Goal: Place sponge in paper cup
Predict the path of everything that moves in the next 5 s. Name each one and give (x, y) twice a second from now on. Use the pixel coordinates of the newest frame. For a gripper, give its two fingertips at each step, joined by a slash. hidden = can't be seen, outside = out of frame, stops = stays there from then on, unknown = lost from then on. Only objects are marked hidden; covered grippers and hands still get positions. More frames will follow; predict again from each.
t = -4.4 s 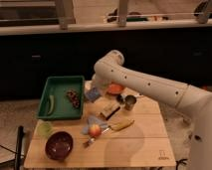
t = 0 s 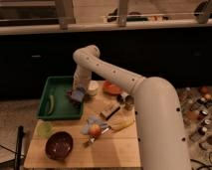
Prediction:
blue sponge: (78, 95) (79, 94) (79, 93) (81, 91) (84, 88) (86, 86) (88, 86) (88, 84) (87, 82) (91, 84) (93, 86)
robot's right gripper: (79, 93)/(78, 93) (80, 92)/(78, 92) (80, 91)/(79, 91) (84, 90)/(82, 90) (86, 88)/(85, 88) (88, 86)/(86, 86) (90, 85)/(88, 85) (93, 86)/(83, 82) (97, 86)/(78, 79) stops

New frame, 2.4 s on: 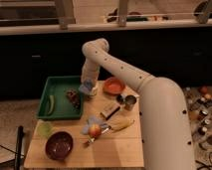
blue sponge: (86, 87) (88, 86) (88, 84) (87, 82) (89, 83) (93, 86) stops
robot's right gripper: (87, 87)/(86, 86) (89, 86)/(88, 85) (92, 86)/(84, 83) (97, 86)/(78, 79) (98, 85)/(78, 78) stops

